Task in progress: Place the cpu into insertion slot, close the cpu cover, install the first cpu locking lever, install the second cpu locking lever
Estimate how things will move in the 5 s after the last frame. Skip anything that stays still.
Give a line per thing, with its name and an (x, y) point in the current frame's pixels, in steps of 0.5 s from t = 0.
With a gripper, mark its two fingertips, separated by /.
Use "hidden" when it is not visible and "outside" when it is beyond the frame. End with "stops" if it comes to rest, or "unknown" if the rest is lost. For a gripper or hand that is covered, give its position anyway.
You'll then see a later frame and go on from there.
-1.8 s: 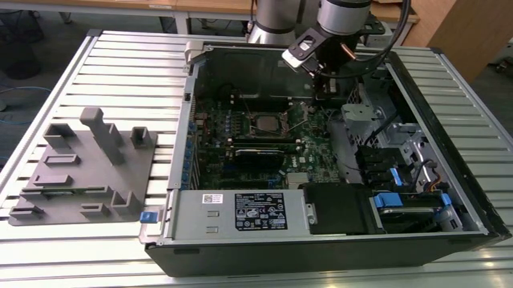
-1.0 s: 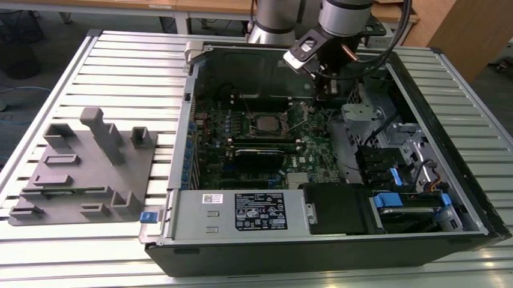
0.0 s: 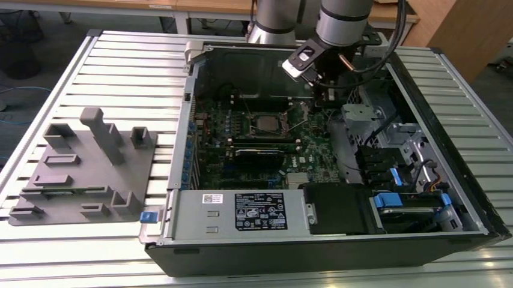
metal CPU socket cover: (295, 117) (295, 117) (295, 117) (294, 116) (294, 116) (293, 115) (292, 115) (291, 114) (290, 113) (288, 113) (284, 113)
gripper: (315, 117)/(315, 117) (314, 118)/(314, 118) (313, 118)/(313, 118) (310, 118)/(310, 117) (306, 117)/(306, 117) (305, 117)/(305, 116) (304, 117)/(303, 117) (303, 117)/(302, 117) (301, 117)/(301, 116) (297, 116)/(297, 115) (292, 115)/(292, 115)

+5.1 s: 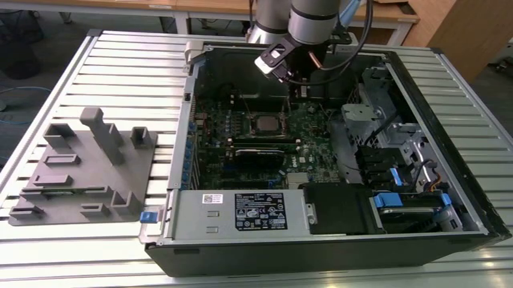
metal CPU socket cover: (284, 113) (280, 114) (275, 117) (268, 123) stops
gripper: (292, 115)/(292, 114) (289, 115)/(289, 114) (287, 115)/(287, 115) (287, 115)/(287, 115) (286, 115)/(286, 114) (285, 115)/(285, 115) (280, 115)/(280, 115) (274, 115)/(274, 115) (272, 116)/(272, 116) (270, 118)/(270, 118) (270, 120)/(270, 120)

